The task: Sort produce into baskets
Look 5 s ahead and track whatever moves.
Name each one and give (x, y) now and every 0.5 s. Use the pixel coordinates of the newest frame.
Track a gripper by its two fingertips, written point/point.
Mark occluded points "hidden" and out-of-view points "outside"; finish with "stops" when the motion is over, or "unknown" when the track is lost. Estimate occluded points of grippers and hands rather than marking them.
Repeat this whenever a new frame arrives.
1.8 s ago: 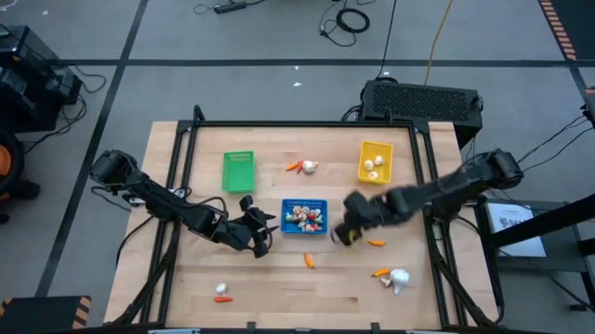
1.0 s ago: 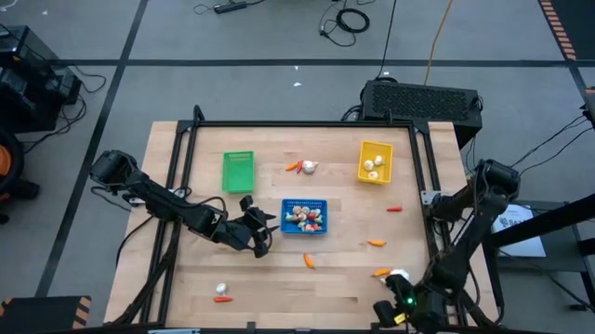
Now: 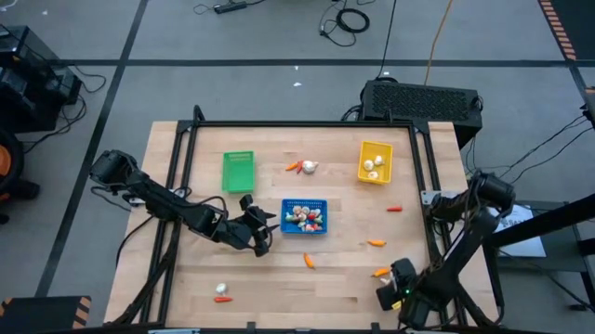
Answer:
large white garlic bulb: (399, 279) (398, 278) (396, 277) (395, 265) (386, 213) hidden hidden hidden hidden hidden hidden
robot's left gripper: (277, 216)/(280, 225) (278, 216)/(281, 225) (278, 216)/(281, 225) (278, 216)/(281, 225) (278, 214)/(281, 223) (278, 214)/(281, 223) (256, 206)/(260, 214) (254, 209)/(259, 217) (247, 206)/(252, 214) (255, 222)/(259, 231) (257, 282)/(253, 292)
robot's right gripper: (392, 295)/(406, 291) (392, 290)/(406, 286) (395, 289)/(402, 286) (403, 275)/(404, 274) (391, 224)/(391, 224) (384, 182)/(384, 182) (376, 162)/(377, 161) (378, 160)/(383, 157) (371, 167)/(378, 163) (330, 190)/(334, 184) (316, 282)/(315, 271)

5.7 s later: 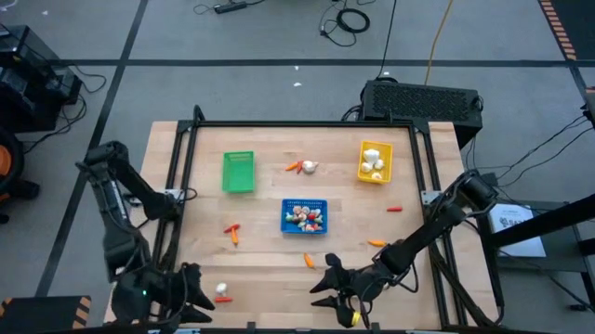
small white garlic bulb: (221, 289) (221, 289) (221, 289) (221, 288) (225, 285) (239, 280) (254, 275) (270, 270) (278, 268) (283, 269) (284, 270)
robot's left gripper: (216, 311)/(212, 323) (219, 299)/(220, 310) (220, 291)/(221, 302) (220, 287)/(222, 297) (220, 282)/(222, 292) (221, 283)/(222, 290) (236, 271)/(237, 276) (270, 269)/(272, 274) (277, 268)/(279, 273) (283, 270)/(285, 275) (284, 270)/(285, 275)
robot's right gripper: (311, 303)/(309, 293) (309, 301)/(308, 291) (307, 298)/(306, 287) (308, 298)/(306, 288) (308, 298)/(306, 288) (308, 298)/(306, 288) (301, 288)/(300, 277) (286, 288)/(284, 280) (284, 286)/(283, 279) (286, 280)/(286, 273) (287, 276)/(287, 272)

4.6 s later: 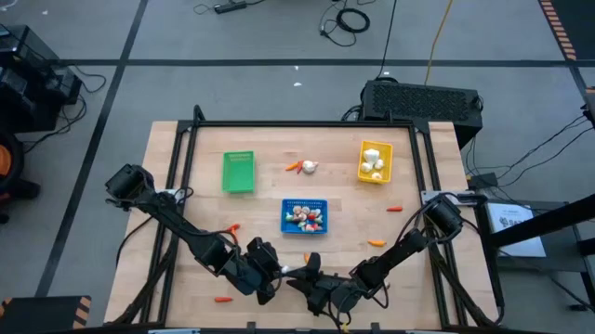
small white garlic bulb: (284, 270) (284, 270) (285, 266) (313, 225) hidden hidden hidden hidden hidden hidden hidden
robot's left gripper: (284, 270)/(285, 275) (284, 270)/(285, 275) (284, 262)/(287, 273) (265, 232)/(271, 246) (271, 227)/(278, 239) (271, 229)/(277, 242) (271, 227)/(278, 239) (271, 227)/(278, 239) (270, 226)/(277, 238) (261, 217)/(269, 229) (252, 206)/(261, 215)
robot's right gripper: (286, 280)/(286, 273) (287, 276)/(287, 274) (289, 267)/(289, 267) (313, 218)/(313, 218) (367, 163)/(367, 163) (382, 158)/(382, 158) (380, 152)/(380, 152) (382, 151)/(384, 149) (381, 152)/(386, 146) (331, 165)/(333, 158) (321, 171)/(322, 163)

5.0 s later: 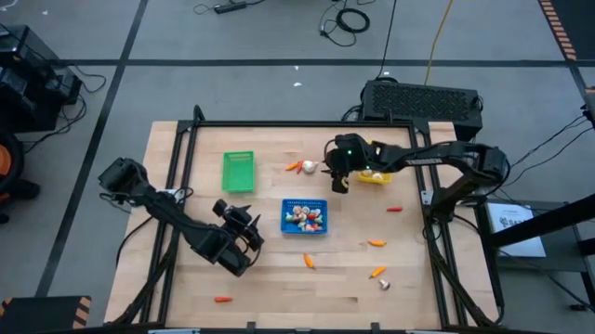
medium white garlic bulb: (310, 167) (310, 167) (309, 166) (311, 162) (314, 158) hidden hidden hidden hidden (377, 163) (377, 163)
robot's left gripper: (252, 206)/(261, 215) (253, 205)/(262, 214) (253, 202)/(262, 211) (253, 202)/(262, 212) (253, 202)/(262, 212) (255, 206)/(263, 215) (256, 210)/(265, 219) (257, 208)/(266, 217) (258, 206)/(266, 216) (266, 214)/(273, 224) (283, 234)/(287, 247)
robot's right gripper: (321, 171)/(322, 163) (318, 168)/(319, 160) (314, 169)/(315, 158) (313, 166)/(313, 163) (321, 160)/(321, 160) (367, 158)/(367, 158) (382, 170)/(383, 170) (382, 173)/(383, 171) (380, 167)/(383, 161) (373, 201)/(375, 196) (377, 277)/(378, 272)

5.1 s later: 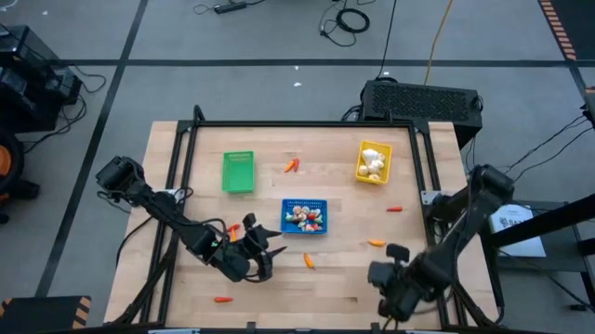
robot's left gripper: (283, 234)/(287, 247) (284, 230)/(289, 244) (285, 231)/(289, 244) (284, 231)/(288, 245) (267, 230)/(271, 243) (263, 219)/(269, 232) (263, 222)/(268, 235) (263, 228)/(268, 241) (234, 223)/(244, 229) (232, 229)/(243, 233) (231, 238)/(242, 241)
robot's right gripper: (379, 286)/(380, 281) (379, 289)/(380, 282) (384, 288)/(391, 277) (386, 289)/(391, 281) (374, 285)/(376, 281) (310, 237)/(311, 233) (304, 217)/(308, 209) (311, 226)/(314, 217) (333, 273)/(336, 263) (341, 285)/(342, 275) (338, 291)/(338, 281)

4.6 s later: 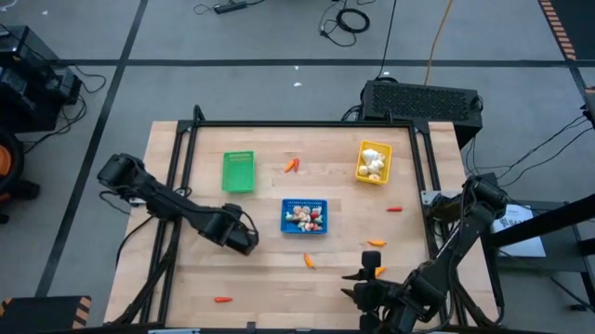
robot's left gripper: (230, 233)/(241, 236) (231, 238)/(242, 241) (231, 240)/(242, 244) (234, 242)/(239, 244) (240, 220)/(241, 221) (233, 184)/(234, 185) (233, 178)/(238, 181) (242, 190)/(248, 195) (253, 227)/(256, 235) (249, 239)/(252, 248) (225, 284)/(223, 294)
robot's right gripper: (342, 288)/(342, 277) (336, 292)/(336, 281) (335, 290)/(335, 280) (338, 296)/(337, 286) (352, 317)/(351, 305) (355, 324)/(356, 313) (357, 327)/(359, 316) (357, 325)/(358, 314) (355, 321)/(356, 310) stops

